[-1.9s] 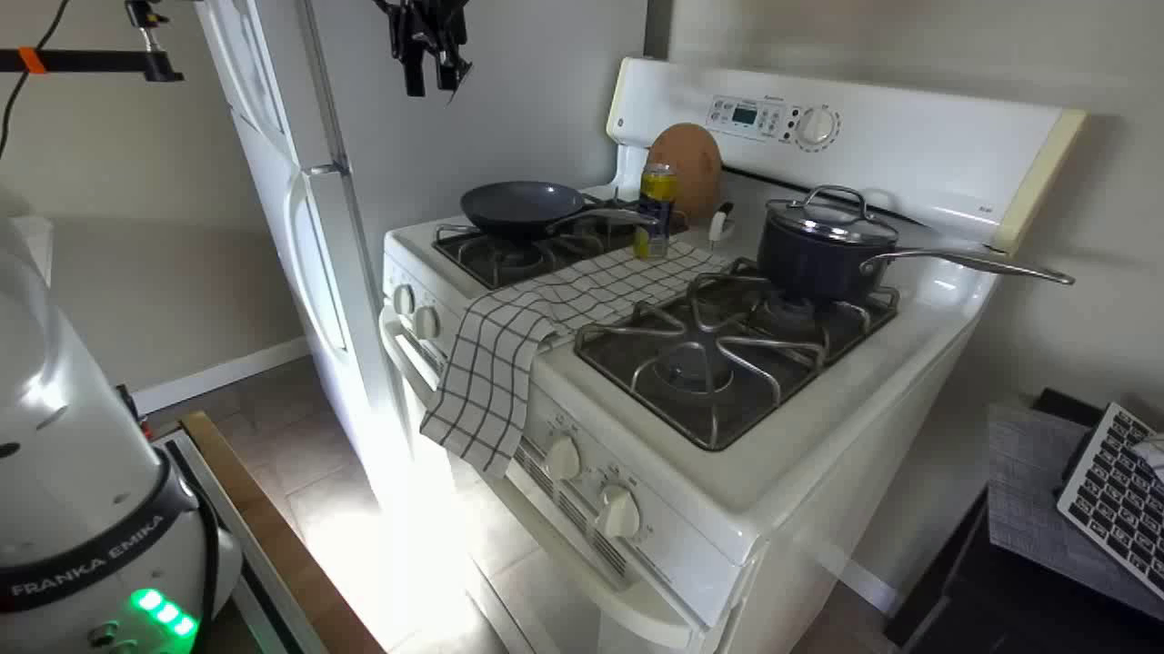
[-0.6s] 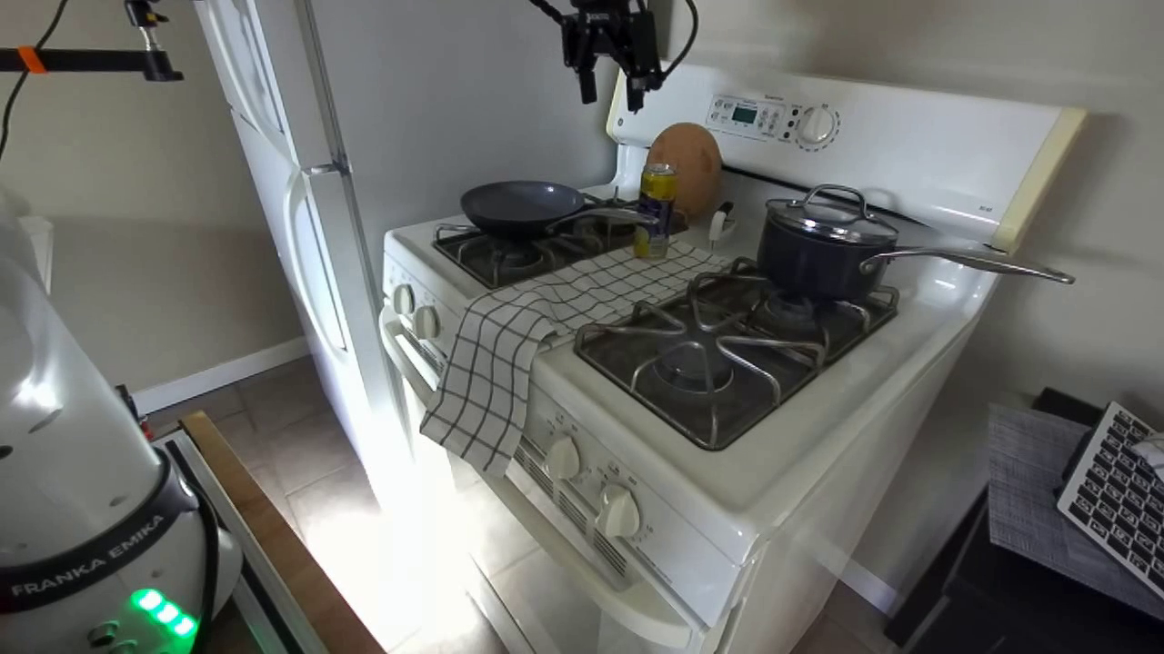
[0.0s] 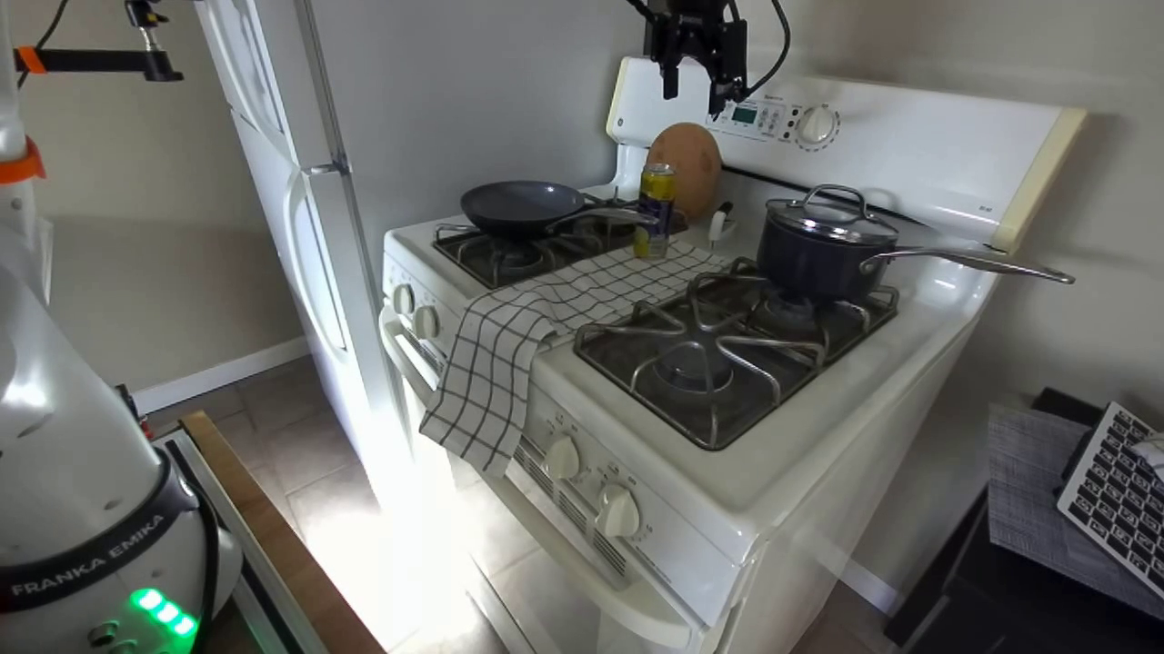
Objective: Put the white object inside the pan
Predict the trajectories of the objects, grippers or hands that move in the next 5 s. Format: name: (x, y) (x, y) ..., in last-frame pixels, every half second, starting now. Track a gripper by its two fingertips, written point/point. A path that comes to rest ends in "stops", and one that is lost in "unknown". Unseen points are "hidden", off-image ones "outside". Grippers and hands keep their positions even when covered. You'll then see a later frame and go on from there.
black robot gripper: (669, 98)/(715, 114) (680, 108)/(726, 125) (690, 118)/(737, 135) (700, 128)/(747, 146) (700, 141)/(744, 161) (700, 154)/(740, 175) (698, 165)/(740, 185) (695, 194)/(737, 213) (697, 207)/(726, 222) (706, 213)/(719, 221) (709, 196)/(722, 203)

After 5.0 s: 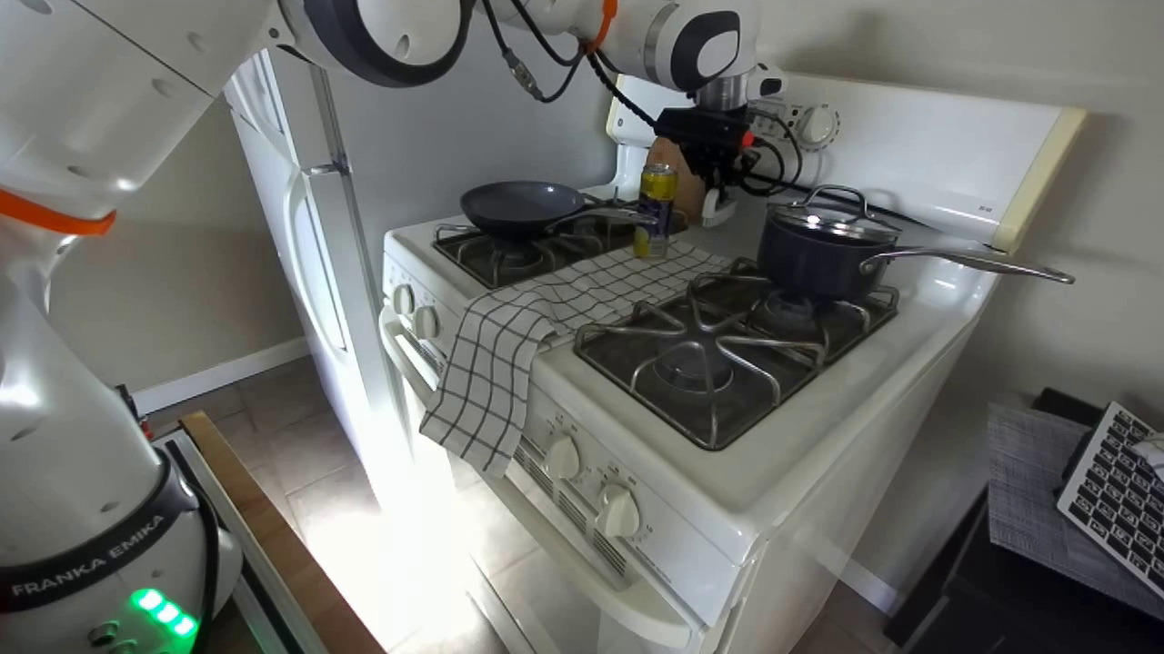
small white object: (717, 207) (678, 161) (639, 115) (605, 86) (583, 93) (560, 99) (551, 134) (546, 168) (541, 170) (532, 176) (520, 184)
black robot gripper: (709, 196)/(722, 203) (670, 151)/(685, 157) (632, 106)/(647, 111) (598, 78)/(615, 82) (576, 84)/(594, 88) (553, 91)/(573, 94) (543, 125)/(562, 129) (537, 159)/(555, 162) (530, 162)/(550, 164) (521, 169)/(541, 170) (509, 178)/(529, 180)

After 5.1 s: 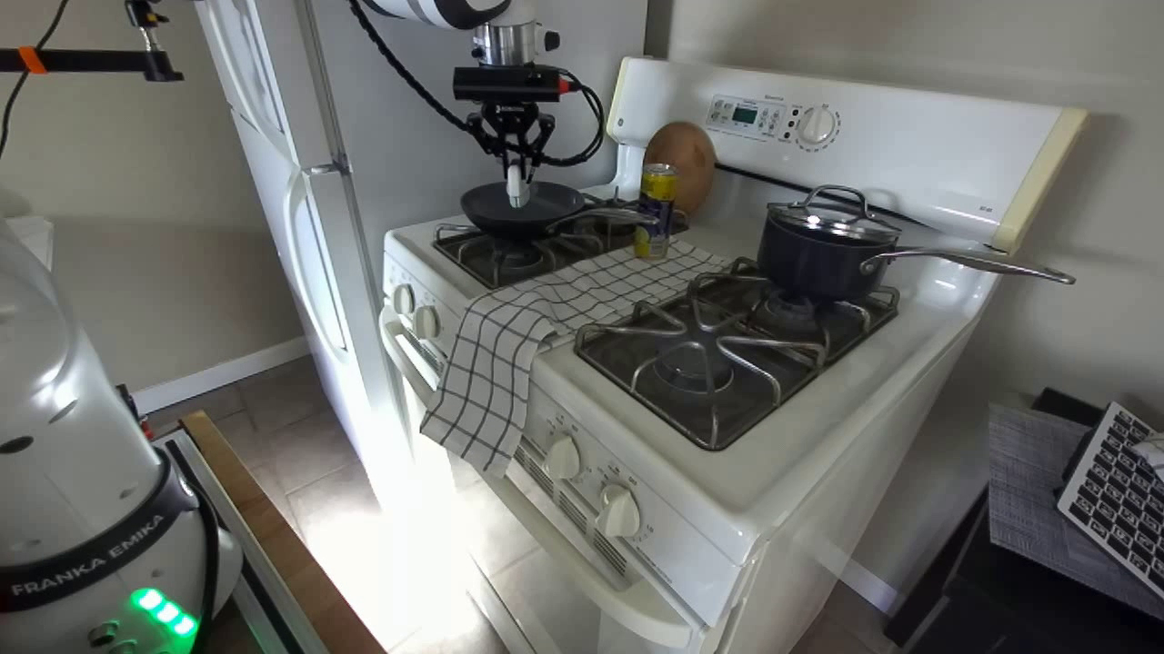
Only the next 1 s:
black robot gripper: (507, 180)/(527, 182) (508, 195)/(528, 196) (509, 198)/(542, 200)

